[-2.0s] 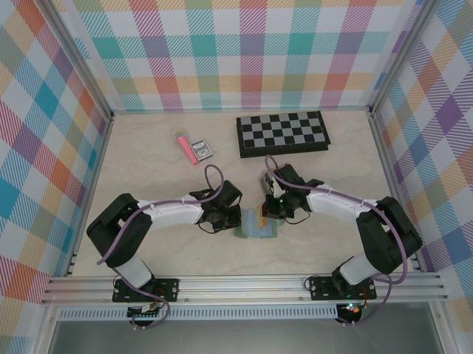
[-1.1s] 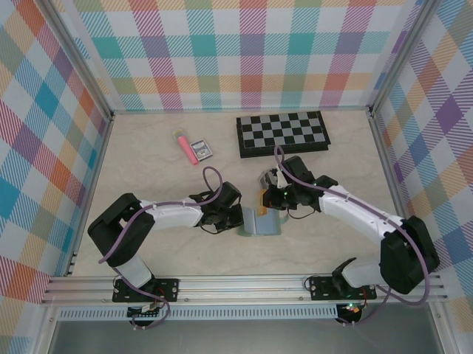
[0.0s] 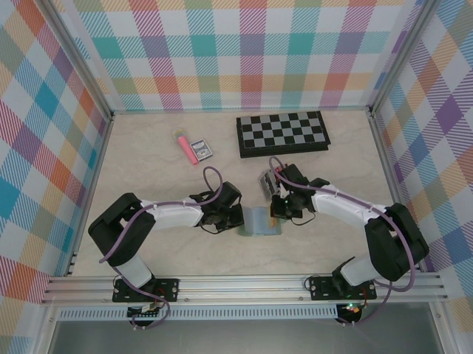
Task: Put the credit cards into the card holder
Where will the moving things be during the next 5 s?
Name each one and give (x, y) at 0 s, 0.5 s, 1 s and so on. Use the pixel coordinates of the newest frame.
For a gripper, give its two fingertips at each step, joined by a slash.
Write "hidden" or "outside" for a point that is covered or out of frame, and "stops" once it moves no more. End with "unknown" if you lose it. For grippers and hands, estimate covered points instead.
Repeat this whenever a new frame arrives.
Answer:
green card holder: (259, 222) (261, 221) (262, 220) (263, 219) (264, 218) stops
orange credit card: (273, 215) (267, 212) (261, 209) (268, 208) (279, 212) (273, 213) (268, 211) (266, 209) (265, 207) (259, 207) (256, 208)
robot's left gripper: (240, 222)/(240, 222) (241, 222)/(242, 222) (242, 221)/(242, 221) (244, 220)/(245, 219) (245, 220)/(245, 219) (245, 219)/(245, 219) stops
robot's right gripper: (273, 215)/(273, 215) (265, 211)/(265, 212) (258, 208)/(258, 209) (271, 206)/(272, 206) (280, 211)/(280, 211) (274, 212)/(275, 212) (260, 209)/(260, 209) (258, 206)/(259, 206) (265, 206)/(266, 206) (259, 206)/(260, 206) (268, 210)/(269, 210)

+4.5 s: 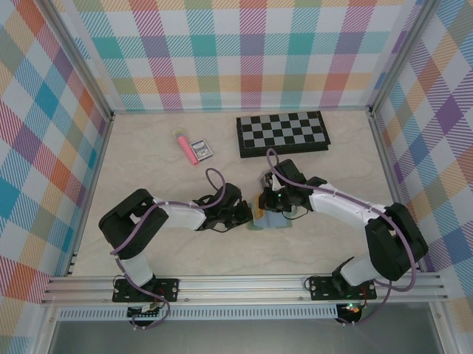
orange credit card: (259, 207) (256, 208) (254, 210) (251, 211) (249, 214) (251, 215) (262, 211) (273, 208) (250, 214) (261, 212) (269, 212)
robot's left gripper: (250, 218)/(250, 218) (248, 219)/(249, 219) (238, 223)/(243, 222) (237, 224)/(238, 224) stops
robot's right gripper: (259, 206)/(260, 206) (268, 210)/(268, 210) (269, 208)/(269, 208) (252, 209)/(253, 209) (245, 209)/(247, 209) (249, 214)/(250, 214) (264, 211)/(265, 211) (272, 205)/(273, 205) (246, 216)/(247, 215) (261, 213)/(262, 213) (271, 209)/(271, 209)

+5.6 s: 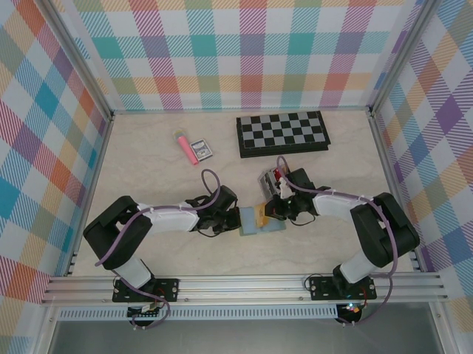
orange credit card: (262, 215) (262, 216) (259, 219) (257, 223) (251, 222) stops
robot's left gripper: (237, 224)/(237, 224) (237, 223)/(237, 223) (237, 224)/(237, 224) (238, 224)/(238, 224) (238, 224)/(238, 224) (238, 224)/(238, 224) (237, 224)/(237, 224) (223, 224)/(230, 223) (219, 221)/(228, 219) stops
robot's right gripper: (264, 215)/(264, 215) (263, 216)/(263, 216) (260, 219)/(261, 220) (258, 222)/(262, 223) (254, 222)/(256, 223) (258, 222)/(262, 223) (270, 209)/(279, 210) (274, 178)/(285, 177) (267, 180)/(276, 177) (271, 180)/(279, 177) (273, 179)/(279, 176)

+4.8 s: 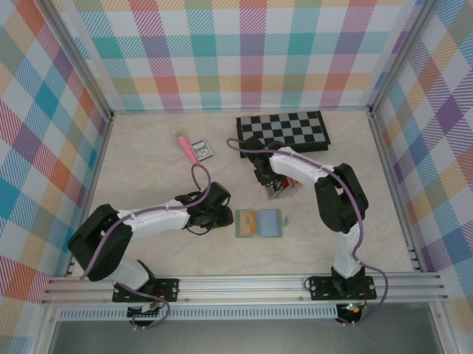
black credit card: (272, 184) (272, 184) (273, 184) (274, 183) (273, 182) (270, 179) (272, 171) (274, 167) (267, 171) (261, 175) (252, 186)
robot's left gripper: (219, 221)/(228, 219) (219, 221)/(228, 219) (219, 221)/(228, 219) (220, 221)/(228, 219) (220, 222)/(229, 220) (220, 222)/(229, 220) (221, 222)/(230, 219) (232, 201)/(241, 195) (248, 187)/(252, 180) (251, 179)/(252, 177) (248, 180)/(248, 180)
robot's right gripper: (273, 179)/(279, 176) (274, 178)/(279, 175) (272, 180)/(279, 177) (273, 180)/(282, 176) (279, 178)/(283, 176) (280, 178)/(280, 178) (278, 176)/(279, 176) (276, 172)/(276, 172) (264, 175)/(264, 175) (264, 174)/(264, 174) (267, 179)/(271, 182)

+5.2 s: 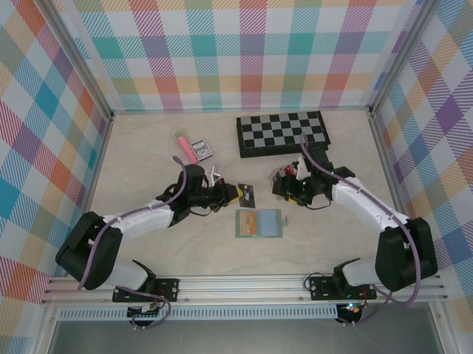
black credit card: (246, 195) (251, 219) (253, 220) (256, 221) (259, 222) (261, 222) (258, 221) (261, 221) (268, 222) stops
robot's left gripper: (242, 194)/(242, 194) (247, 217)/(247, 217) (250, 218)/(250, 218) (252, 218)/(252, 218) (254, 221)/(254, 221) (258, 220)/(258, 220) (252, 218)/(252, 218) (256, 219)/(256, 219) (265, 221)/(265, 221) (258, 224)/(267, 222) (249, 224)/(259, 222)
robot's right gripper: (273, 192)/(284, 198) (276, 213)/(290, 218) (278, 216)/(286, 219) (279, 217)/(285, 219) (279, 218)/(284, 219) (280, 218)/(284, 219) (281, 218)/(284, 219) (280, 219)/(283, 220) (280, 219)/(283, 220) (280, 219)/(283, 220) (283, 210)/(290, 212)

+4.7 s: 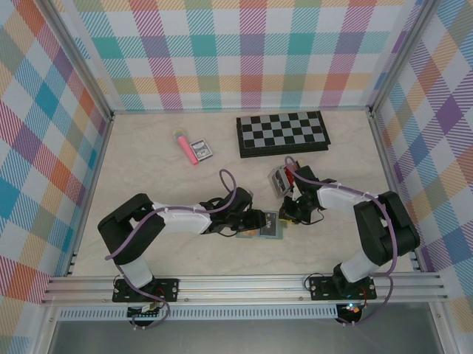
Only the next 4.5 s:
clear box of cards: (288, 181) (288, 181) (289, 180) (289, 180) (286, 181) (277, 186) (271, 188) stops
black credit card: (279, 181) (279, 181) (281, 181) (281, 181) (279, 182) (270, 185) (265, 187) (265, 186) (265, 182) (268, 175)
robot's left gripper: (254, 224)/(264, 222) (247, 217)/(260, 214) (259, 191)/(271, 186) (266, 187)/(278, 180) (268, 185)/(274, 182) (256, 189)/(261, 187) stops
robot's right gripper: (280, 219)/(283, 220) (288, 185)/(299, 187) (291, 171)/(298, 171) (291, 171)/(297, 171) (288, 177)/(294, 175) (274, 180)/(281, 177) (273, 182)/(280, 179) (274, 181)/(279, 178) (275, 179)/(279, 177) (276, 177)/(278, 176)

